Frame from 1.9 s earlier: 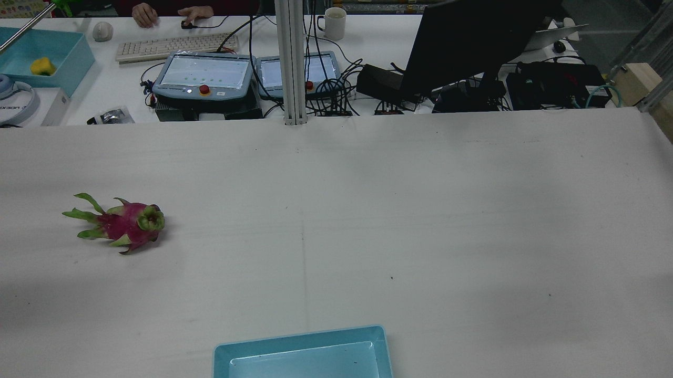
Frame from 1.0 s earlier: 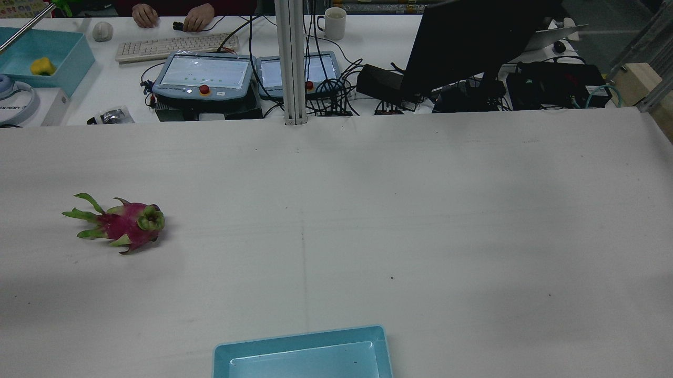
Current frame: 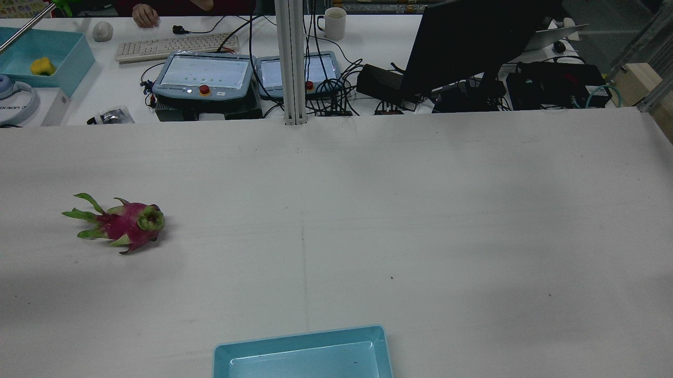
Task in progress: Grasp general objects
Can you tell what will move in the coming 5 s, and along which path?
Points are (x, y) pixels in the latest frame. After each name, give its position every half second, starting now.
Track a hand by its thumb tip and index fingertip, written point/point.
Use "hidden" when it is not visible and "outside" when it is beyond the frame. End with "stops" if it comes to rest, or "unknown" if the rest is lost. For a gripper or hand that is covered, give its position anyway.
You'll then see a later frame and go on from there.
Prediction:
five-fingered robot hand: outside outside outside outside (56, 128)/(96, 17) (101, 182)/(130, 79) (151, 225)/(162, 132) (156, 226)/(154, 135) (157, 244)/(149, 154) (154, 251)/(140, 164) (153, 250)/(136, 168)
human hand on the right: (192, 2)/(200, 7) (187, 4)/(190, 11) (184, 5)/(185, 13) (182, 6)/(182, 14) (183, 14)/(184, 22) (184, 21)/(188, 29) stops

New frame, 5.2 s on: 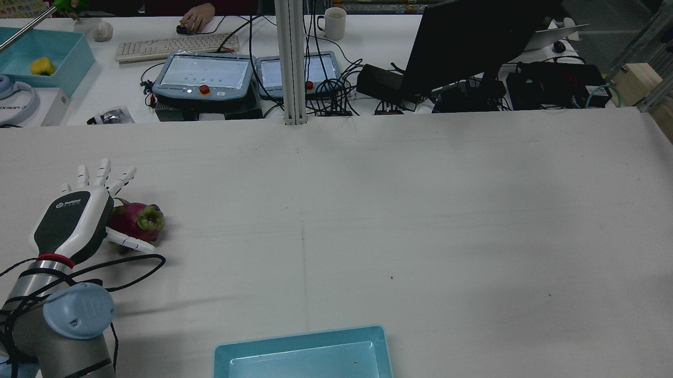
pink dragon fruit: (127, 224) (127, 224) (127, 224) (127, 224) (127, 224) (127, 223) (127, 221) (130, 201) (132, 180) (135, 160) (158, 92)
five-fingered robot hand: (154, 250)/(135, 169) (158, 251)/(139, 175) (161, 252)/(140, 178) (162, 252)/(139, 178) (164, 252)/(138, 178) (160, 257)/(136, 176) (156, 261)/(134, 173) (158, 234)/(134, 162) (160, 207)/(134, 150) (162, 181)/(135, 138) (187, 107)/(153, 63)

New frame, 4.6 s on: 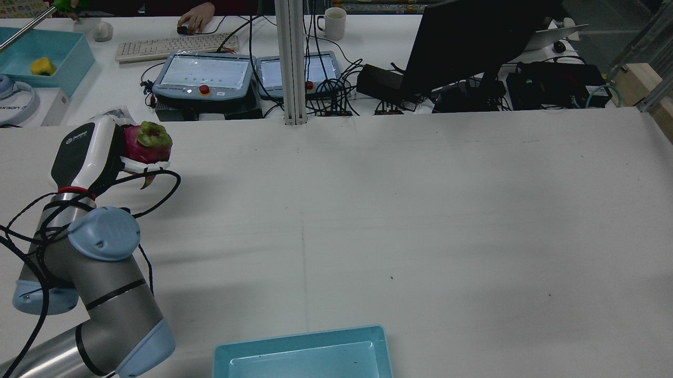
pink dragon fruit: (138, 146) (163, 78) (162, 78) (181, 80) (221, 105) (262, 146) (302, 189) (313, 205) (327, 229) (340, 255) (351, 278)
five-fingered robot hand: (167, 165)/(137, 124) (192, 92)/(157, 47) (177, 84)/(166, 46) (186, 81)/(194, 52) (219, 108)/(247, 83) (246, 146)/(296, 123) (267, 184)/(341, 164) (260, 202)/(355, 182) (266, 232)/(373, 207) (283, 252)/(393, 226) (298, 268)/(412, 244)

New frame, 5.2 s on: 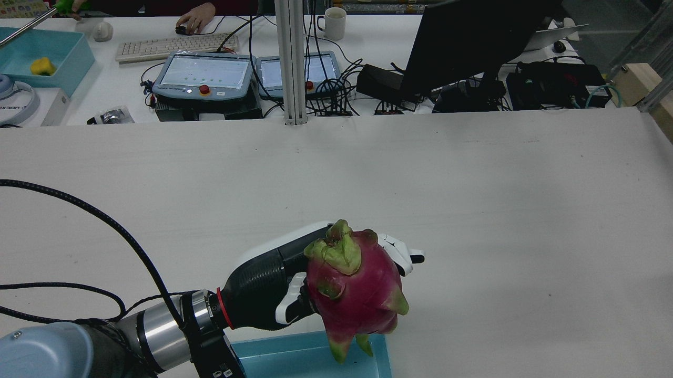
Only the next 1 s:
pink dragon fruit: (355, 286) (363, 301) (379, 359)
five-fingered robot hand: (303, 275)/(420, 252) (309, 289)/(433, 246) (312, 293)/(435, 242)

